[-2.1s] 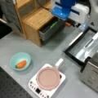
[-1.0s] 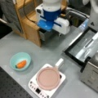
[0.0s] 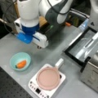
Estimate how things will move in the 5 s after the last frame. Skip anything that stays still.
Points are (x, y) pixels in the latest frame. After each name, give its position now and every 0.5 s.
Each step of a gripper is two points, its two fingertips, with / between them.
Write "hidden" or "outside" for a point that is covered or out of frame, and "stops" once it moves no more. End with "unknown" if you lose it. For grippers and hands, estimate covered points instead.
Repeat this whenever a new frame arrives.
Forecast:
orange toy carrot: (21, 64) (21, 64) (21, 64) (21, 64) hidden hidden (23, 65) (23, 65) (23, 65) (23, 65) (23, 64)
gripper: (28, 41)/(39, 47) (24, 45)/(34, 51) (19, 49)/(29, 54) (15, 51)/(25, 57) (11, 59)/(22, 65) (10, 63)/(20, 69) (9, 59)/(20, 66) (10, 59)/(20, 65) (12, 58)/(21, 65) (14, 57)/(21, 65) (17, 57)/(24, 65)

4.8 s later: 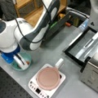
orange toy carrot: (23, 65) (22, 64) (22, 64) (22, 64) (22, 64) (20, 64) (20, 64) (20, 64) (19, 64) (19, 62) (21, 62)
gripper: (16, 56)/(23, 65) (18, 57)/(25, 65) (18, 57)/(25, 65) (18, 57)/(25, 65) (22, 60)/(26, 65) (24, 62)/(25, 63) (24, 62)/(24, 62) (24, 62)/(24, 62) (24, 61)/(24, 61) (24, 59)/(24, 59) (24, 56)/(24, 56)

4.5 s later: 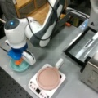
orange toy carrot: (19, 62) (21, 62) (23, 61) (24, 61) (24, 62) (25, 62) (26, 63) (27, 64) (30, 66) (34, 70) (40, 74)
gripper: (24, 59)/(24, 59) (24, 56)/(24, 56) (26, 56)/(26, 56) (29, 58)/(29, 58) (29, 58)/(29, 58) (29, 58)/(29, 58) (29, 58)/(30, 59) (32, 61)/(32, 61) (35, 62)/(35, 62) (39, 65)/(39, 66) (45, 69)/(45, 69)

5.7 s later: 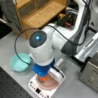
orange toy carrot: (44, 78) (43, 78) (44, 78) (46, 78) (48, 78) (47, 77) (48, 77) (47, 77) stops
gripper: (49, 72)/(50, 72) (49, 73)/(49, 73) (49, 73)/(49, 73) (48, 72)/(51, 74) (45, 69)/(54, 77) (43, 66)/(54, 75) (40, 60)/(51, 68) (28, 48)/(38, 53) (24, 46)/(35, 50) (18, 45)/(28, 50) (11, 43)/(21, 47)

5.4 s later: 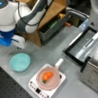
gripper: (8, 44)/(18, 48) (5, 47)/(16, 52) (3, 52)/(14, 57) (4, 55)/(14, 59) (5, 55)/(15, 59) (7, 57)/(17, 60) (7, 57)/(18, 61) (10, 58)/(15, 60) (12, 59)/(13, 59) (12, 58)/(13, 58) (11, 48)/(11, 48)

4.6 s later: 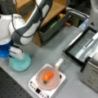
gripper: (12, 56)/(13, 57) (11, 47)/(11, 47) (12, 47)/(12, 47) (12, 47)/(12, 47) (8, 45)/(16, 49) (8, 47)/(18, 52) (8, 49)/(18, 54) (9, 51)/(18, 56) (10, 53)/(19, 58) (11, 54)/(20, 59) (12, 55)/(19, 59)

